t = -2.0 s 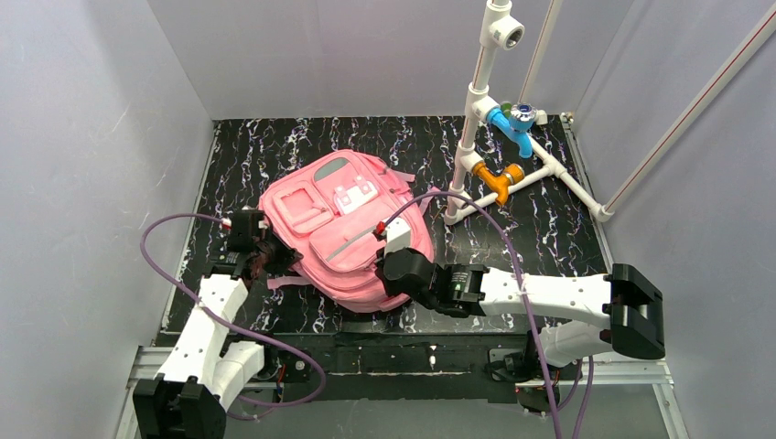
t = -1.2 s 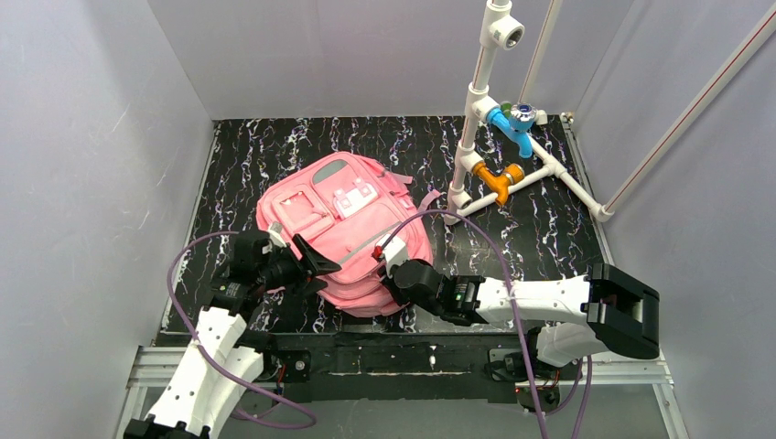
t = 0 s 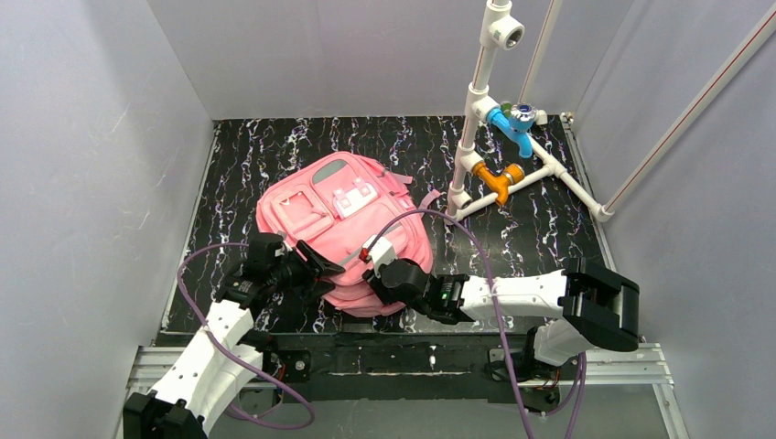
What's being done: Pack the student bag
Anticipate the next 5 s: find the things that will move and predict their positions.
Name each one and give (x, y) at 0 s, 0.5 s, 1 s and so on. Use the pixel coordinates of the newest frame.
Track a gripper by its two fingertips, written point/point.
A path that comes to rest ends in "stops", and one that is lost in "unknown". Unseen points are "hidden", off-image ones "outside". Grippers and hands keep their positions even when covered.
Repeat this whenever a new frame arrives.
pink backpack: (346, 232) (345, 232) (342, 236) (338, 241) (337, 243) (336, 244) (335, 244) (335, 245) (331, 252) (318, 249) (318, 247)
robot's left gripper: (335, 285)/(343, 269) (335, 283)/(343, 268) (331, 274)/(333, 270) (295, 269)/(298, 266) (279, 263)/(299, 251) (349, 264)/(360, 283) (379, 263)/(382, 279) (380, 256)/(382, 262) (363, 264)/(364, 267) (352, 264)/(355, 273) (342, 247)/(360, 273)
robot's right gripper: (371, 281)/(381, 271) (374, 277)/(377, 274) (379, 271)/(379, 271) (397, 251)/(398, 251) (396, 251)/(396, 251) (393, 256)/(393, 256) (389, 259)/(389, 259) (389, 260)/(389, 260) (381, 253)/(381, 252) (366, 247)/(369, 243) (390, 296)/(410, 280)

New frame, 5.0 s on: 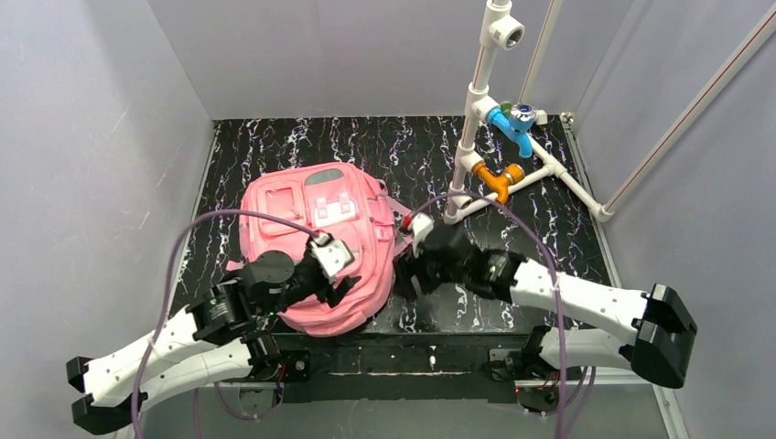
pink backpack: (318, 247) (317, 246) (311, 204) (303, 179) (307, 174) (319, 168) (330, 162) (330, 150) (333, 147) (348, 154) (346, 154)
robot's left gripper: (345, 249)/(362, 275) (297, 240)/(331, 257) (298, 256)/(331, 273) (234, 196)/(272, 213) (279, 137)/(328, 170) (275, 156)/(314, 189) (290, 134)/(296, 139) (283, 116)/(287, 118) (302, 90)/(306, 91) (330, 95)/(335, 95) (313, 108)/(337, 110)
robot's right gripper: (392, 290)/(412, 273) (347, 323)/(369, 327) (335, 315)/(337, 315) (293, 178)/(296, 179) (281, 141)/(284, 142) (310, 140)/(313, 142) (317, 127)/(320, 129) (350, 89)/(374, 93) (347, 184)/(373, 171) (331, 169)/(361, 160) (321, 176)/(352, 161)

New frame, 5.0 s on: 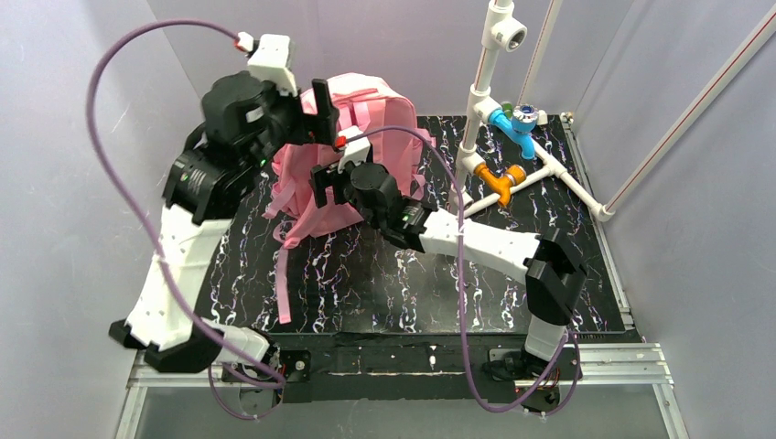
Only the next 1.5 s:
robot's left gripper: (290, 104)/(337, 110) (251, 171)/(300, 175) (226, 197)/(270, 203) (204, 194)/(248, 202)
robot's right gripper: (313, 177)/(345, 162) (331, 179)/(365, 164) (424, 193)/(460, 172) (487, 200)/(520, 179)

